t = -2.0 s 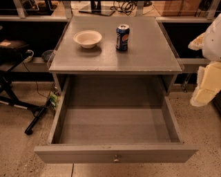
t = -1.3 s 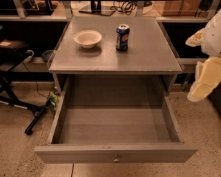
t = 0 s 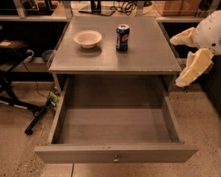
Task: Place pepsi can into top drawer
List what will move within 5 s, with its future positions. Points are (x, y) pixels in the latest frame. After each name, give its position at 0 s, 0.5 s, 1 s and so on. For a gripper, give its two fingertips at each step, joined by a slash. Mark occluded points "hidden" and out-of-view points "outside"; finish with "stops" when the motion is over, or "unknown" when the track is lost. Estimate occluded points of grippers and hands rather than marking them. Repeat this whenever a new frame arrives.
robot gripper: (178, 84)/(171, 41) (168, 77)/(168, 37) (158, 70)/(166, 32) (150, 65)/(163, 29) (147, 60)/(159, 26) (140, 57)/(149, 24) (131, 52)/(138, 20) (130, 52)/(137, 21) (127, 50)/(135, 18) (123, 48)/(129, 16) (120, 47)/(125, 17)

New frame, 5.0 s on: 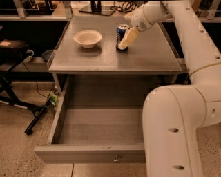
blue pepsi can: (123, 38) (123, 38) (123, 38) (123, 38) (123, 38) (119, 38) (117, 39) (114, 41) (113, 43) (111, 42) (110, 42)
robot gripper: (120, 47)/(125, 17) (118, 50)/(122, 21) (118, 49)/(123, 20) (119, 48)/(124, 20) (121, 50)/(127, 24) (120, 55)/(124, 30) (117, 54)/(122, 35) (117, 51)/(119, 39) (116, 52)/(117, 42) (114, 51)/(115, 41) (114, 51)/(115, 41)

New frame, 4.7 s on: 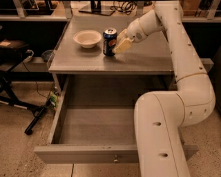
blue pepsi can: (110, 42) (110, 42) (110, 41) (115, 41) (116, 40) (114, 39) (117, 38) (121, 41) (124, 52) (127, 61) (128, 66)
robot gripper: (114, 51)/(115, 41) (114, 51)/(115, 40) (115, 51)/(116, 40) (121, 52)/(121, 39) (122, 52)/(122, 38) (119, 51)/(121, 37) (122, 50)/(124, 37) (125, 54)/(129, 40) (128, 65)/(132, 49) (130, 74)/(134, 58) (131, 79)/(135, 63)

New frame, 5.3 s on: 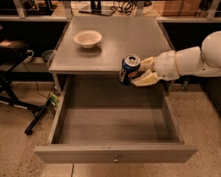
blue pepsi can: (129, 70) (129, 76) (130, 82) (131, 88) (130, 94) (129, 98) (128, 103) (128, 106) (129, 107) (129, 109) (131, 110)
robot gripper: (132, 82)/(136, 67) (132, 87)/(136, 73) (132, 94)/(137, 80) (133, 99)/(137, 87) (133, 104)/(136, 92) (133, 109)/(135, 97) (132, 113)/(133, 101) (132, 116)/(133, 104) (133, 117)/(134, 106) (133, 118)/(134, 107) (134, 120)/(135, 109)

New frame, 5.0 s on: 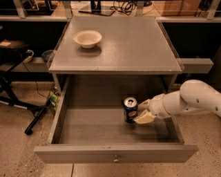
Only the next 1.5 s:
blue pepsi can: (131, 110) (131, 110) (131, 109) (115, 110)
robot gripper: (134, 120)/(135, 109) (134, 120)/(135, 109) (134, 118)/(135, 108) (136, 128)/(142, 98)

